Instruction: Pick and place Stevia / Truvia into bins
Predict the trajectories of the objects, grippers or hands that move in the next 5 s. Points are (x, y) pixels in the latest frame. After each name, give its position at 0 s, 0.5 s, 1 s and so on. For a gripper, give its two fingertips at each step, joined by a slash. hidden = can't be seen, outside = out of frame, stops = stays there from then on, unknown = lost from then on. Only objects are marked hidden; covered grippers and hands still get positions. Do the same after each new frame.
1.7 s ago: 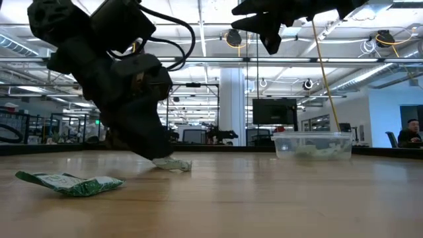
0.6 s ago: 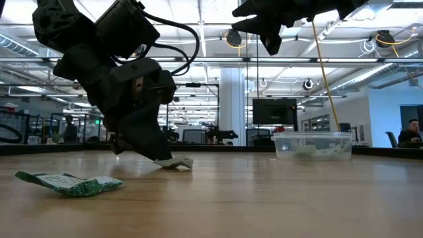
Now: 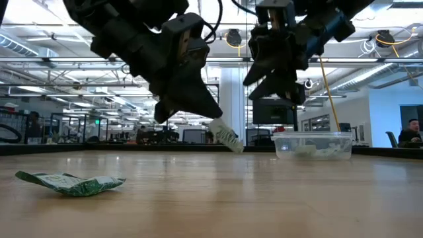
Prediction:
pale green sweetener packet: (226, 136) (207, 145) (189, 154) (174, 162) (173, 161) (174, 161) (174, 161) (174, 160) (179, 136) (190, 104) (195, 102)
robot's left gripper: (219, 115)/(219, 115) (211, 124)/(211, 124) (217, 117)/(217, 117) (203, 127)/(204, 125) (153, 162)/(156, 158) (159, 162)/(165, 157) (159, 163)/(166, 157) (160, 176)/(163, 174) (181, 122)/(181, 122) (189, 95)/(189, 95) (190, 91)/(190, 91)
robot's right gripper: (246, 80)/(252, 92) (242, 84)/(241, 95) (222, 117)/(221, 128) (220, 126)/(221, 137) (224, 131)/(225, 142) (220, 127)/(222, 139) (221, 127)/(223, 139) (220, 127)/(222, 138) (214, 117)/(216, 130) (199, 97)/(202, 112) (195, 91)/(198, 105)

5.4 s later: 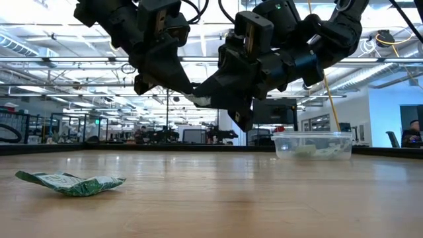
pale green sweetener packet: (197, 99) (200, 100) (213, 122) (276, 108) (316, 128) (316, 144) (316, 151) stops
robot's left gripper: (192, 92)/(192, 92) (193, 87)/(194, 84) (186, 97)/(190, 84) (185, 97)/(190, 84) (187, 97)/(192, 84) (186, 97)/(191, 84) (84, 125)/(82, 110) outside outside outside (8, 125)/(8, 125)
robot's right gripper: (197, 92)/(198, 100) (202, 105)/(202, 106) (214, 123)/(214, 124) (282, 103)/(282, 103) (330, 128)/(331, 128) (328, 131)/(332, 132) (252, 61)/(254, 67) (250, 58)/(252, 64) (251, 59)/(253, 64) (251, 59)/(253, 64) (244, 60)/(246, 67)

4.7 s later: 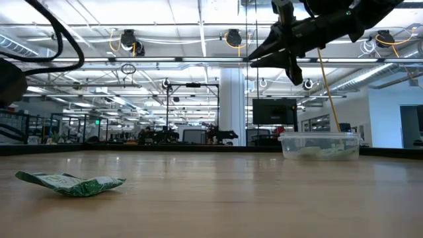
white sweetener packet: hidden (93, 112) (136, 104) (180, 96) (182, 93) (182, 95) (223, 110) (263, 125) (303, 139) (301, 145) (301, 149)
robot's left gripper: outside (89, 114)/(89, 114) (169, 95)/(169, 94) (178, 92)/(178, 91) (180, 89)/(181, 88) (177, 94)/(182, 85) (174, 96)/(182, 82) (175, 95)/(183, 82) (175, 95)/(183, 82) (175, 95)/(183, 82) (138, 91)/(141, 72)
robot's right gripper: (251, 58)/(253, 64) (224, 59)/(226, 67) (195, 80)/(197, 89) (186, 88)/(189, 95) (186, 89)/(187, 91) (187, 91)/(187, 91) (248, 98)/(248, 98) (302, 108)/(302, 108) (300, 129)/(300, 129) (298, 129)/(301, 131) (268, 69)/(270, 75)

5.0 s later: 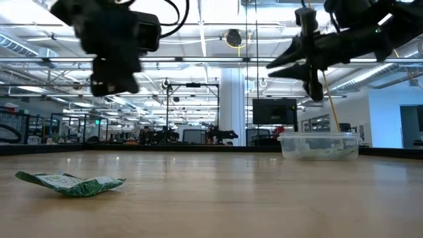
dark green sweetener packet: (71, 184) (71, 184) (71, 184) (74, 184) (78, 184) (82, 184) (129, 163) (188, 138) (196, 149) (205, 160) (208, 165)
robot's left gripper: (138, 91)/(141, 72) (69, 106)/(69, 80) (69, 167)/(69, 144) (54, 184)/(48, 166) (74, 176)/(74, 174) (78, 172)/(78, 171) (91, 167)/(91, 167) (185, 118)/(185, 118) (206, 103)/(206, 103) (207, 96)/(207, 96) (207, 58)/(207, 57)
robot's right gripper: (268, 69)/(270, 75) (267, 51)/(268, 57) (267, 51)/(268, 58) (267, 52)/(268, 59) (268, 55)/(269, 61) (268, 55)/(269, 61) (269, 48)/(270, 56) (262, 77)/(265, 98) (223, 90)/(220, 108) (217, 98)/(214, 114) (225, 117)/(222, 130)

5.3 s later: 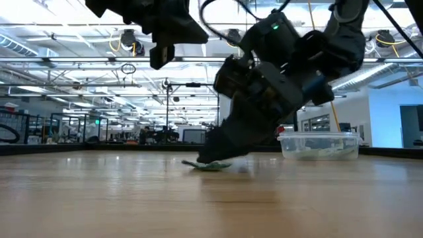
dark green sweetener packet: (207, 165) (204, 165) (243, 147) (283, 130) (323, 112) (327, 127) (332, 142) (332, 145) (332, 145) (332, 145) hidden
robot's left gripper: (207, 41)/(207, 38) (195, 52)/(195, 50) (193, 54)/(194, 51) (190, 58)/(190, 55) (193, 55)/(193, 52) (195, 56)/(196, 53) (195, 56)/(196, 53) (195, 58)/(195, 55) (196, 61)/(197, 59) (196, 62)/(197, 59) (195, 59)/(196, 56)
robot's right gripper: (204, 145)/(203, 154) (210, 167)/(210, 171) (211, 172)/(211, 172) (226, 134)/(226, 134) (317, 102)/(317, 102) (331, 128)/(332, 128) (292, 89)/(294, 93) outside/(312, 15) (371, 19)/(325, 41) outside/(403, 30) outside/(405, 190)

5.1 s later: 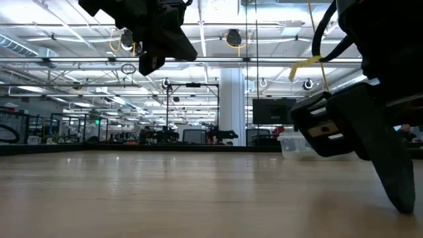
cream sweetener packet: hidden hidden hidden (370, 138) (345, 130) (336, 132) (339, 141) stops
robot's left gripper: (195, 58)/(195, 55) (194, 56)/(194, 53) (194, 56)/(194, 53) (194, 56)/(195, 53) (195, 56)/(196, 53) (195, 56)/(196, 53) outside outside outside (101, 13)/(100, 10) (101, 23)/(100, 20)
robot's right gripper: outside/(402, 195) outside outside (351, 74)/(347, 75) (333, 72)/(332, 73) (322, 104)/(320, 105) (301, 2)/(300, 11) (324, 5)/(322, 13) (305, 29)/(304, 36) (319, 27)/(317, 34) (325, 45)/(322, 52)

